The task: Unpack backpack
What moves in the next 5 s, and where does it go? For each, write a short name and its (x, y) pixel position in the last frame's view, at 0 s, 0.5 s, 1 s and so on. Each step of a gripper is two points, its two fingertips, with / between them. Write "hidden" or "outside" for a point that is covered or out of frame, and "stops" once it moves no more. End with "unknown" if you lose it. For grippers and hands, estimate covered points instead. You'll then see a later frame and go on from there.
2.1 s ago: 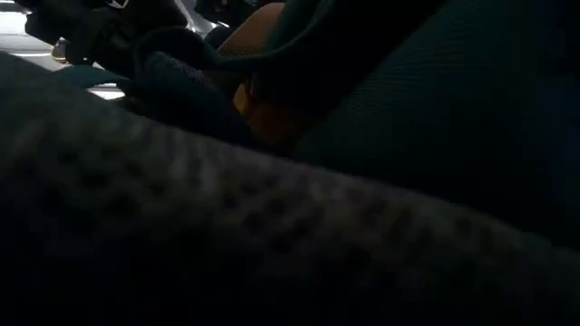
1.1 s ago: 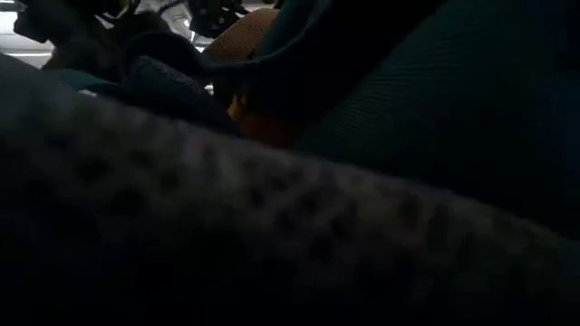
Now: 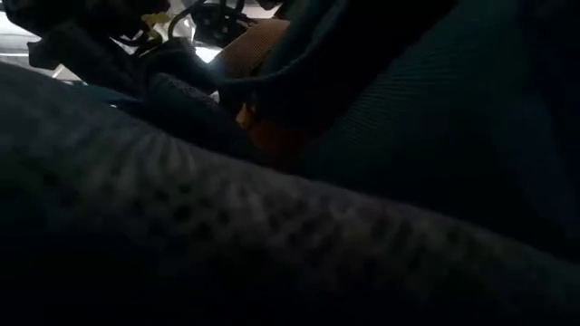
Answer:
orange and teal backpack: (331, 179) (335, 172) (317, 172) (317, 172) (317, 172) (317, 172) (317, 172) (317, 171) (318, 169) (321, 170) (323, 170)
left gripper: (213, 140)/(204, 145) (216, 143)/(207, 148) (215, 148)/(206, 152) (210, 148)/(201, 152) (210, 148)/(201, 152) (210, 148)/(201, 152) (212, 148)/(203, 152) (218, 146)/(209, 151) (233, 139)/(224, 143) (245, 127)/(236, 131) (252, 122)/(243, 127)

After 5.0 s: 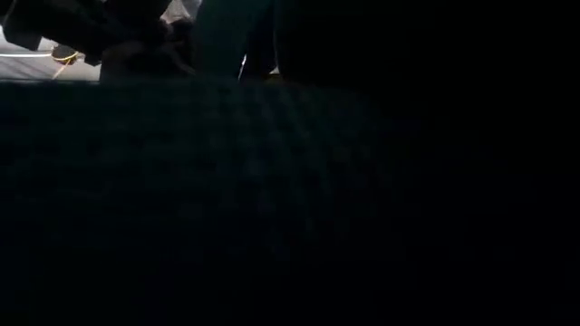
orange and teal backpack: (323, 170) (328, 176) (328, 176) (328, 179) (328, 182) (328, 186) (319, 179) (319, 179) (321, 183) (324, 187) (331, 193)
left gripper: (252, 122)/(243, 127) (285, 131)/(276, 136) (285, 131)/(276, 136) (259, 143)/(250, 148) (233, 155)/(224, 160) (207, 168)/(198, 172) (195, 170)/(186, 175) (195, 170)/(186, 175) (193, 173)/(184, 178) (191, 177)/(182, 182) (187, 185)/(178, 190)

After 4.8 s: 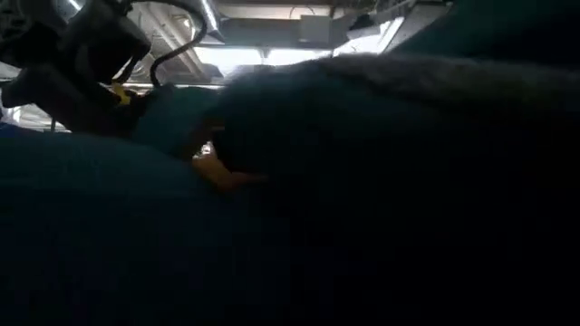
orange and teal backpack: (326, 190) (337, 197) (377, 190) (374, 184) (364, 181) (348, 185) (326, 187) (311, 183) stops
left gripper: (190, 179)/(181, 184) (183, 194)/(174, 198) (179, 204)/(169, 208) (179, 204)/(165, 210) (201, 141)/(190, 147) (201, 143)/(185, 158) (198, 176)/(182, 196) (212, 157)/(202, 172) (224, 118)/(216, 124) (226, 99)/(220, 105) (224, 94)/(220, 99)
right gripper: outside (408, 113)/(419, 118) (399, 122)/(410, 127) (389, 111)/(402, 115) (379, 88)/(388, 94) (391, 116)/(400, 123) (391, 144)/(404, 152) (366, 124)/(377, 132) (340, 85)/(345, 92) (333, 67)/(337, 73) (337, 58)/(341, 64)

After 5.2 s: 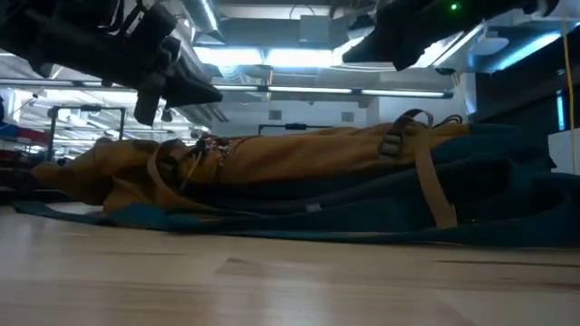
left gripper: (223, 95)/(218, 101) (221, 111)/(216, 116) (220, 112)/(215, 117) (219, 112)/(215, 118) (212, 124)/(206, 129) (207, 133)/(201, 138) stops
right gripper: (342, 57)/(346, 62) (343, 52)/(347, 57) (336, 51)/(341, 57) (330, 51)/(336, 56) (277, 82)/(283, 89) (233, 112)/(238, 122) (219, 126)/(222, 144) (207, 139)/(208, 162) (200, 143)/(204, 164) (197, 144)/(200, 160) (195, 145)/(197, 157)

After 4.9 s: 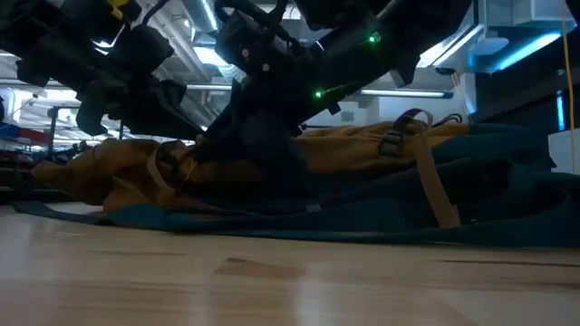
orange and teal backpack: (310, 180) (310, 180) (310, 178) (312, 180) (315, 180) (319, 180) (325, 181) (329, 181) (327, 177) (323, 178) (339, 178)
left gripper: (208, 135)/(202, 139) (208, 133)/(202, 138) (208, 110)/(192, 118) (227, 154)/(190, 166) (234, 156)/(225, 161) (244, 149)/(236, 156) (239, 151)/(232, 159) (233, 154)/(226, 162) (234, 140)/(226, 149) (239, 119)/(231, 131) (245, 108)/(235, 124)
right gripper: (195, 145)/(197, 158) (195, 148)/(198, 154) (198, 139)/(203, 142) (208, 133)/(212, 138) (213, 132)/(217, 137) (243, 129)/(249, 134) (265, 126)/(271, 131) (274, 122)/(280, 127) (288, 114)/(294, 120) (362, 171)/(370, 179) (406, 198)/(415, 208)

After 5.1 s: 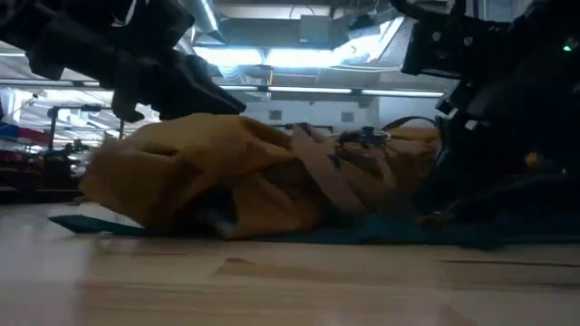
orange and teal backpack: (343, 178) (357, 179) (362, 179) (346, 179) (326, 179) (314, 179) (314, 179) (311, 180) (281, 181) (266, 182) (267, 181)
left gripper: (246, 107)/(236, 123) (248, 115)/(236, 128) (250, 116)/(239, 129) (249, 100)/(232, 117) (246, 81)/(224, 103) (244, 74)/(218, 98) (244, 86)/(218, 104) (245, 88)/(219, 104) (239, 104)/(213, 115) (224, 129)/(211, 150) (240, 127)/(222, 140)
right gripper: (412, 201)/(421, 211) (433, 201)/(443, 213) (438, 201)/(448, 213) (385, 180)/(395, 191) (319, 153)/(330, 164) (302, 126)/(312, 134) (357, 96)/(366, 101) (391, 130)/(401, 135) (349, 164)/(360, 169) (306, 142)/(322, 152) (293, 130)/(301, 137)

